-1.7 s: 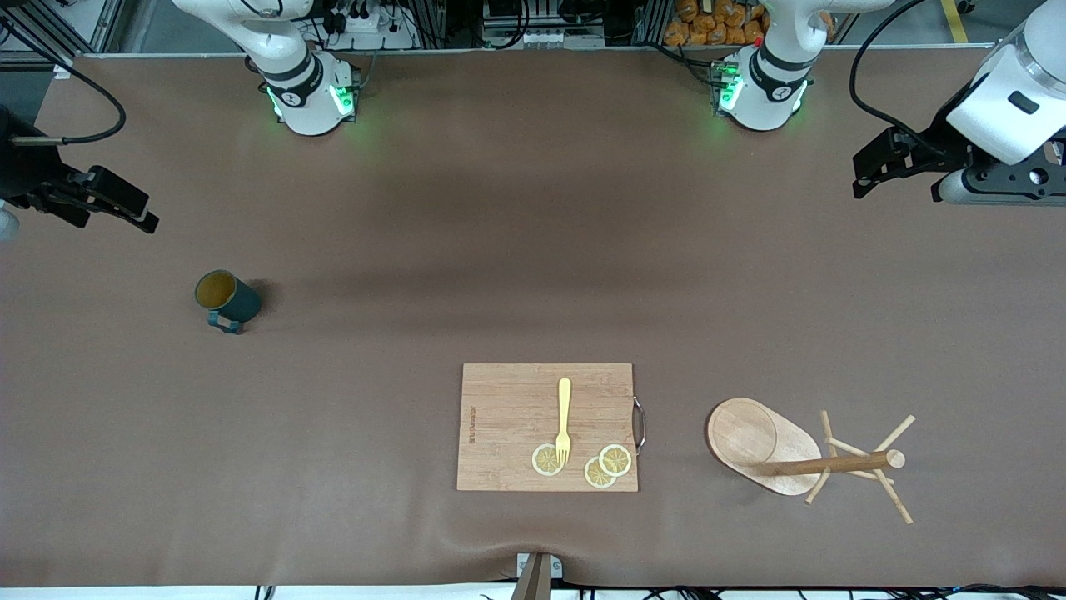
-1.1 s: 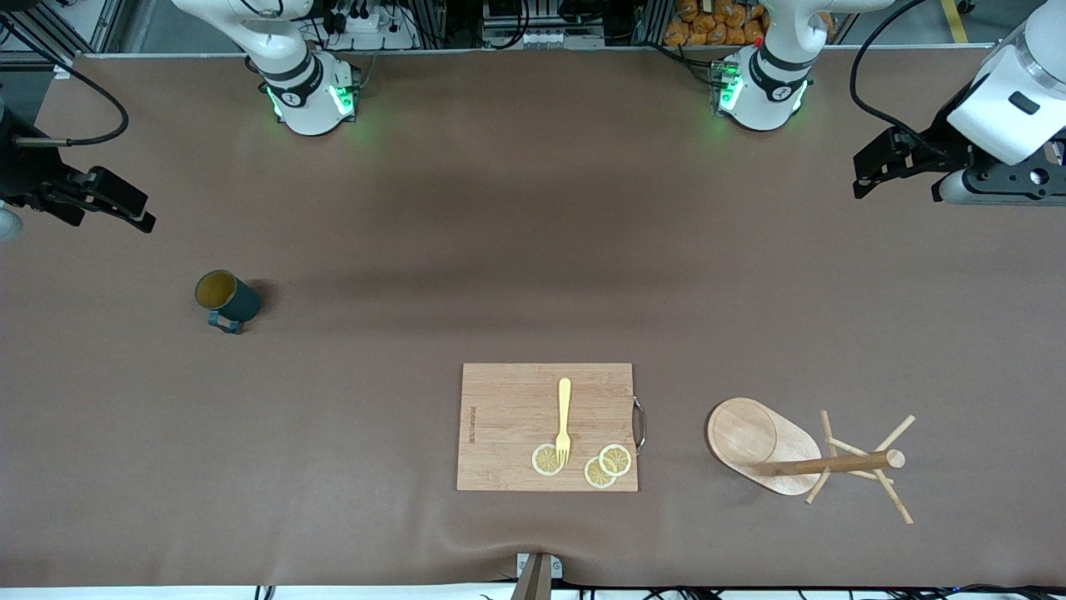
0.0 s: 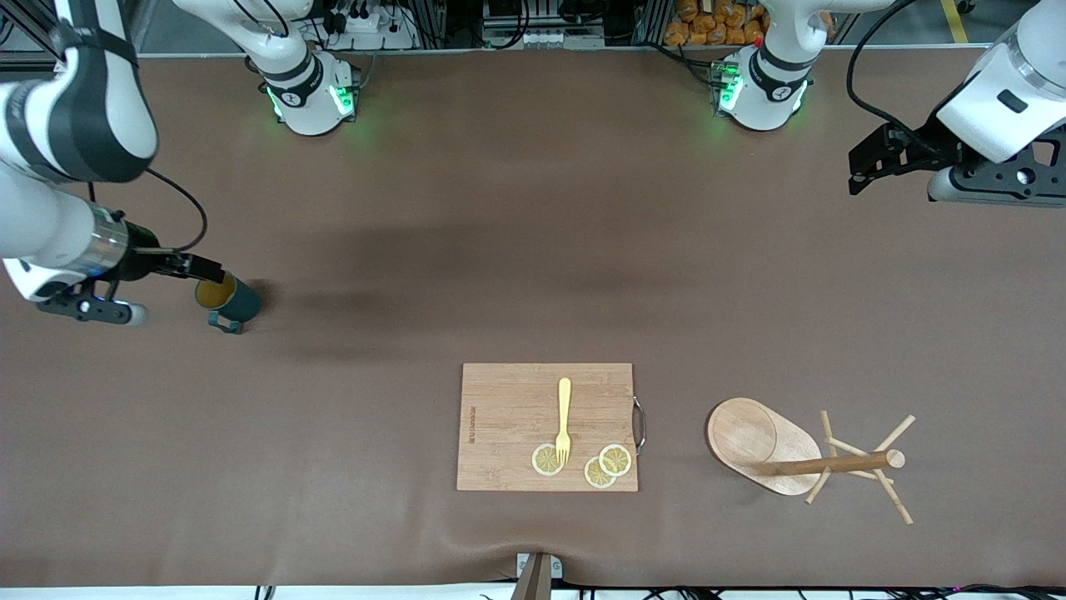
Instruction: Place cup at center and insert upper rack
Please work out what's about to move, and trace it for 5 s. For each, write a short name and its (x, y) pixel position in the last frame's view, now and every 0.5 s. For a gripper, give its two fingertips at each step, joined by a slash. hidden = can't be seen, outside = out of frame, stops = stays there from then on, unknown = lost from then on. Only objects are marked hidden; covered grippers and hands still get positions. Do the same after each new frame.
dark teal mug: (228, 300) (228, 300) (228, 300) (229, 300) (231, 300) (231, 299) (235, 291) (301, 271) (383, 252) (463, 247) (523, 250)
robot's left gripper: (853, 190)/(925, 195) (849, 189)/(921, 195) (850, 189)/(922, 195) (852, 192)/(923, 197) (847, 194)/(918, 200) (840, 200)/(911, 206) (840, 200)/(910, 206) (837, 200)/(907, 206) (830, 198)/(900, 206) stops
robot's right gripper: (166, 269)/(218, 277) (194, 278)/(240, 286) (214, 282)/(257, 288) (218, 287)/(252, 292) (231, 291)/(253, 294) (242, 292)/(244, 292) (239, 285)/(241, 286) (314, 269)/(316, 270) (400, 254)/(402, 256) (486, 262)/(488, 264) (537, 267)/(537, 269)

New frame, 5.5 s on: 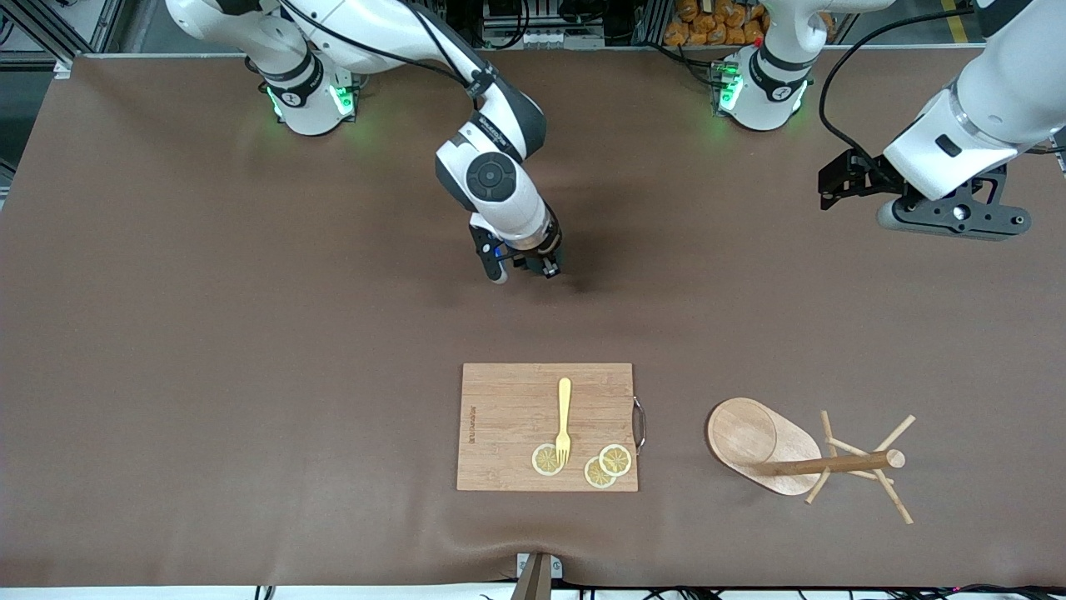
robot's left gripper: (824, 204)/(893, 212) (823, 207)/(891, 215) (822, 207)/(891, 215) (821, 207)/(889, 215) (810, 207)/(878, 217) (780, 214)/(846, 225) (725, 221)/(788, 229) (646, 215)/(708, 215) (552, 198)/(606, 189) (485, 191)/(533, 179) (460, 212)/(503, 199)
robot's right gripper: (550, 260)/(551, 262) (560, 263)/(561, 265) (556, 258)/(563, 274) (550, 248)/(562, 280) (538, 246)/(553, 288) (486, 241)/(506, 286) (391, 242)/(423, 284) (279, 254)/(322, 287) (159, 277)/(212, 293) (105, 279)/(159, 289) (81, 242)/(139, 249)

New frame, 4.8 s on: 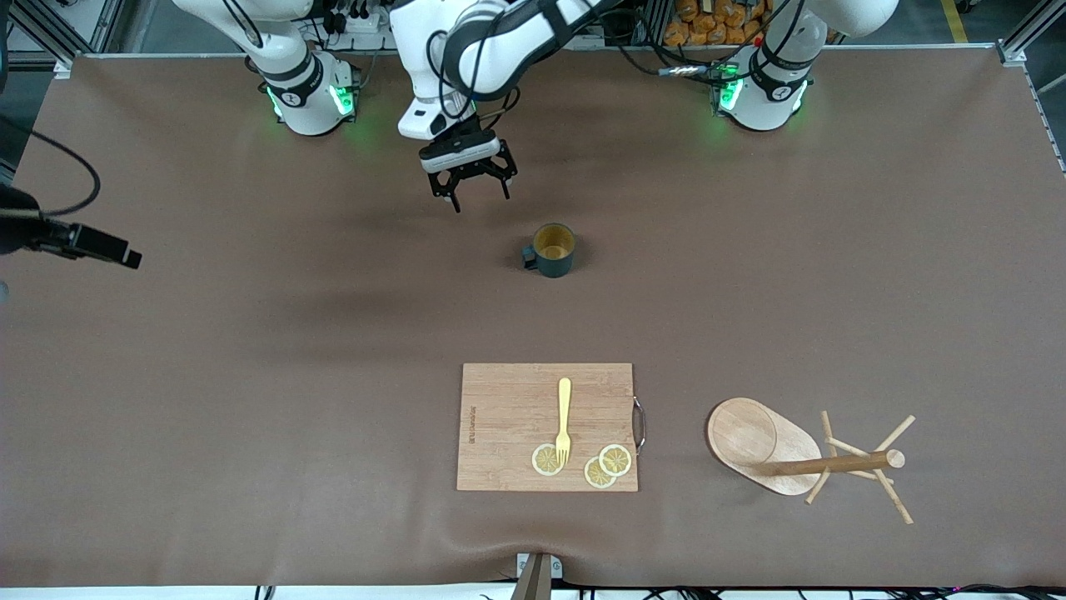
dark teal mug: (551, 250) (551, 250) (551, 250) (551, 250) (552, 250) (553, 251) (554, 251) (547, 256) (547, 266) (555, 278) (563, 291)
robot's left gripper: (460, 207)/(505, 195) (461, 219)/(502, 206) (472, 234)/(512, 219) (481, 251)/(521, 237) (483, 261)/(524, 247) (490, 268)/(529, 253) (493, 273)/(532, 258) (504, 276)/(529, 267) (512, 274)/(514, 274) (506, 285)/(509, 284) (524, 315)/(526, 314)
robot's right gripper: (80, 252)/(137, 261) (89, 241)/(148, 247) (82, 240)/(144, 244) (78, 240)/(143, 242) (72, 239)/(137, 242) (64, 246)/(128, 250) (50, 246)/(118, 252) stops

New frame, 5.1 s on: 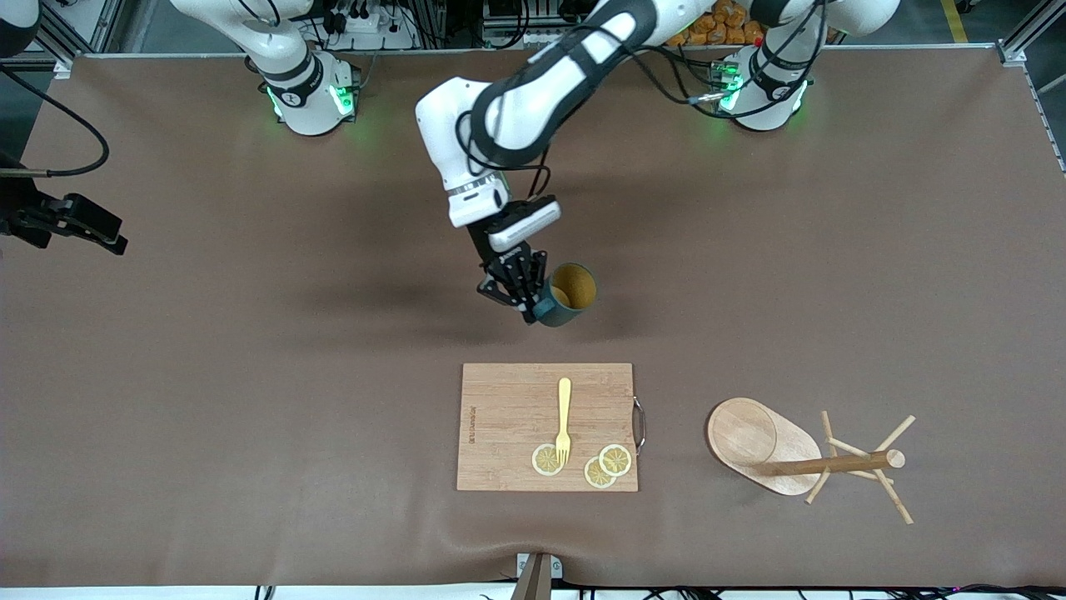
dark teal mug: (565, 295) (619, 330) (655, 369) (689, 415) (726, 415) (762, 396) (755, 372) (761, 362) (778, 370) (794, 398) (798, 417)
robot's left gripper: (534, 321)/(536, 319) (591, 360)/(592, 358) (646, 399)/(646, 397) (702, 457)/(701, 455) (757, 463)/(756, 460) (772, 436)/(772, 433) (749, 407)/(749, 404) (747, 387)/(749, 385) (761, 394)/(762, 392) (813, 446)/(812, 443) (812, 454)/(811, 452)

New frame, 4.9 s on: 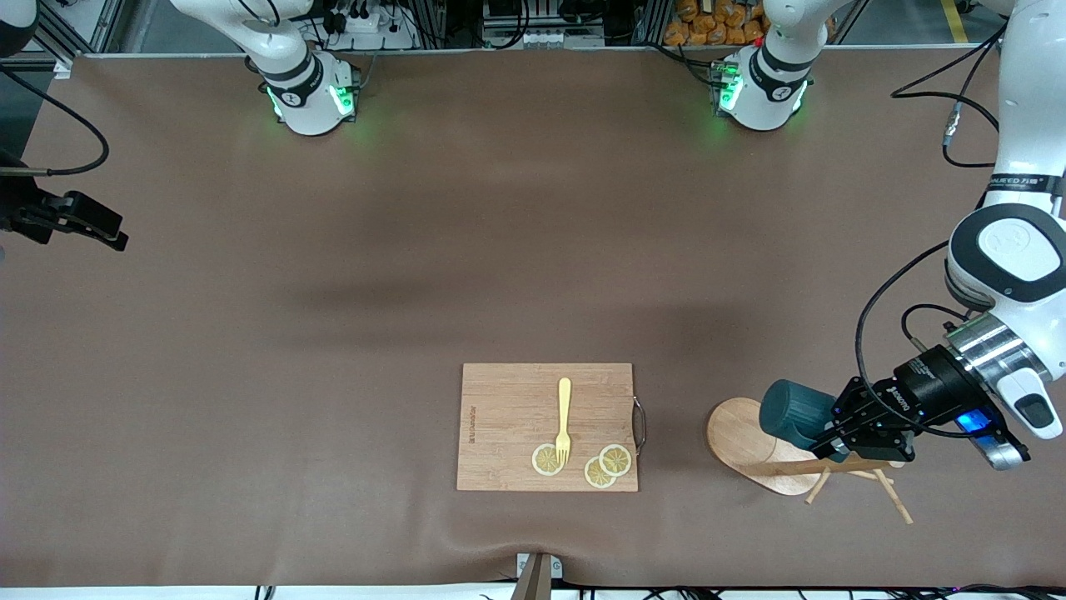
dark teal mug: (798, 415) (801, 426) (819, 432) (822, 432) (824, 431) (827, 432) (824, 444) stops
robot's left gripper: (815, 453)/(814, 451) (818, 462)/(817, 460) (837, 467)/(836, 465) (843, 468)/(842, 465) (844, 466)/(842, 463) (850, 472)/(843, 459) (884, 489)/(852, 442) (897, 489)/(863, 441) (893, 460)/(878, 416) (874, 398)/(887, 360) (843, 302)/(889, 279)

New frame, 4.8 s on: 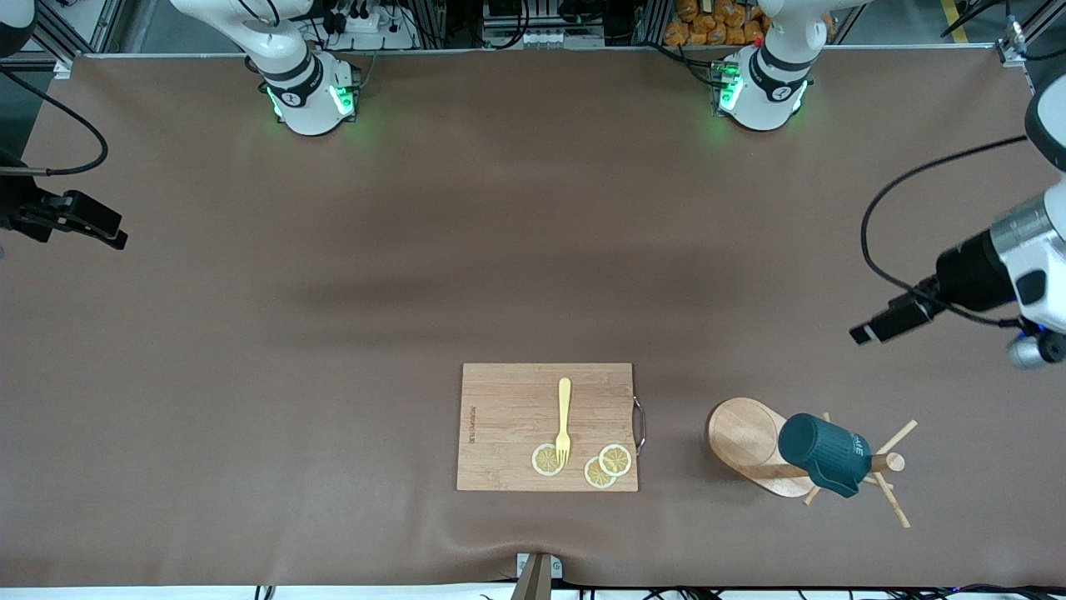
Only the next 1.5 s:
robot's left gripper: (855, 334)/(891, 307) (831, 242)/(893, 235) (851, 201)/(920, 207) (870, 189)/(943, 196)

